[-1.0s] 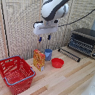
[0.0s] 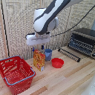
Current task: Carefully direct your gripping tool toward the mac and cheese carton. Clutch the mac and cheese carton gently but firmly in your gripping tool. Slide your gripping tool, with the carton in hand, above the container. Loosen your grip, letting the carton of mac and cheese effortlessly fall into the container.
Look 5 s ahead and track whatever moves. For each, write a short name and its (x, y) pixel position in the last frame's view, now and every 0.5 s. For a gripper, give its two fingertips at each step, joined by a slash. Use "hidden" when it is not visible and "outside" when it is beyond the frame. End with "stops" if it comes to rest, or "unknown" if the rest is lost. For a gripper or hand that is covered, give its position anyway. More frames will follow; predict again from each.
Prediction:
yellow-orange mac and cheese carton: (39, 60) (39, 60) (39, 61) (38, 59) (39, 52) (37, 42) (30, 40) (19, 47) (13, 56) (13, 62) (12, 68)
gripper: (43, 49)/(35, 50) (42, 53)/(35, 55) (40, 56)/(35, 57) (39, 56)/(37, 57) (40, 47)/(37, 48) (38, 36)/(35, 37) (30, 35)/(27, 35) (20, 40)/(16, 40) (14, 49)/(9, 49) (14, 57)/(10, 58) (14, 62)/(10, 62)

